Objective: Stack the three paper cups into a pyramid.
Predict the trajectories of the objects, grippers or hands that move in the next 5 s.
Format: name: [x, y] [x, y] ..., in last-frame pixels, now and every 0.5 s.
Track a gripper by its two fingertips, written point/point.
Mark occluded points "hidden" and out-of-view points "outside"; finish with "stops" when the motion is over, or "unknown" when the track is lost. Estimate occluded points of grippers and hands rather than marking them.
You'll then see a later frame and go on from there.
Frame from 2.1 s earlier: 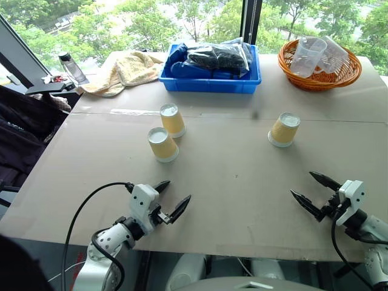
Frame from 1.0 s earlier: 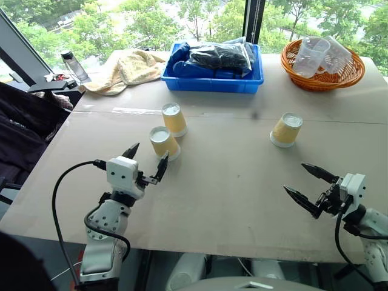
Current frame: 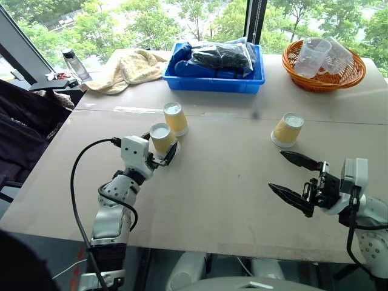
yellow paper cup: [165, 140] [166, 141] [176, 143] [200, 161] [218, 182] [222, 186] [222, 186] [221, 185] stops
left gripper: [152, 132]/[178, 140] [154, 130]/[178, 136] [165, 129]/[187, 134] [196, 143]/[212, 159] [224, 160]/[232, 186] [204, 139]/[217, 162] [162, 104]/[185, 114] [163, 93]/[187, 101] [165, 95]/[188, 104] [166, 97]/[187, 105] [166, 100]/[183, 105]
right gripper: [280, 152]/[268, 183] [279, 149]/[267, 180] [279, 148]/[267, 179] [281, 156]/[270, 188] [282, 166]/[275, 200] [285, 166]/[277, 199] [286, 156]/[277, 188] [285, 147]/[275, 178] [285, 145]/[273, 177] stops

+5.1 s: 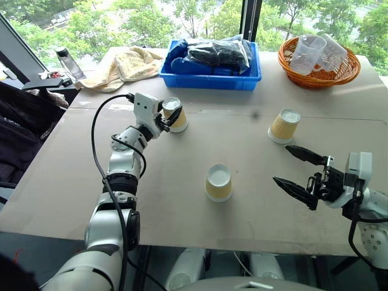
yellow paper cup: [218, 183] [218, 183] [219, 184] [225, 185] [227, 185] [227, 185] [225, 185] [222, 186] [219, 187] stops
yellow paper cup: [175, 115] [179, 130] [188, 171] [196, 184] [198, 182] [195, 178] [191, 177] [187, 178] [184, 180] stops
yellow paper cup: [284, 126] [283, 126] [283, 126] [284, 126] [285, 127] [284, 126] [282, 125] [279, 123] [276, 120] [264, 124] [238, 134]
left gripper: [166, 100]/[182, 105] [172, 114]/[185, 123] [188, 151]/[193, 170] [198, 164]/[202, 185] [198, 161]/[204, 186] [185, 147]/[194, 174] [169, 133]/[176, 163] [150, 125]/[154, 157] [132, 117]/[136, 149] [129, 115]/[134, 147] [127, 122]/[132, 152]
right gripper: [284, 146]/[272, 176] [285, 146]/[273, 177] [286, 149]/[275, 179] [284, 153]/[276, 184] [283, 164]/[279, 199] [292, 157]/[281, 184] [299, 135]/[280, 152] [297, 118]/[275, 130] [291, 108]/[269, 117] [276, 107]/[256, 119] [246, 115]/[231, 133]

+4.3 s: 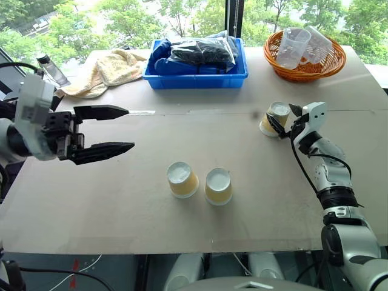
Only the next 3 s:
yellow paper cup: [275, 119] [248, 130] [222, 141] [204, 153] [197, 162] [196, 165] [201, 164]
left gripper: [129, 112]/[135, 144] [128, 119]/[133, 150] [126, 126]/[130, 156] [130, 133]/[130, 165] [133, 135]/[130, 172] [136, 135]/[132, 171] [133, 158]/[144, 181]
right gripper: [289, 104]/[266, 113] [258, 112]/[241, 127] [228, 120]/[215, 142] [207, 130]/[196, 156] [198, 139]/[187, 165] [192, 138]/[189, 173] [254, 150]/[249, 181]

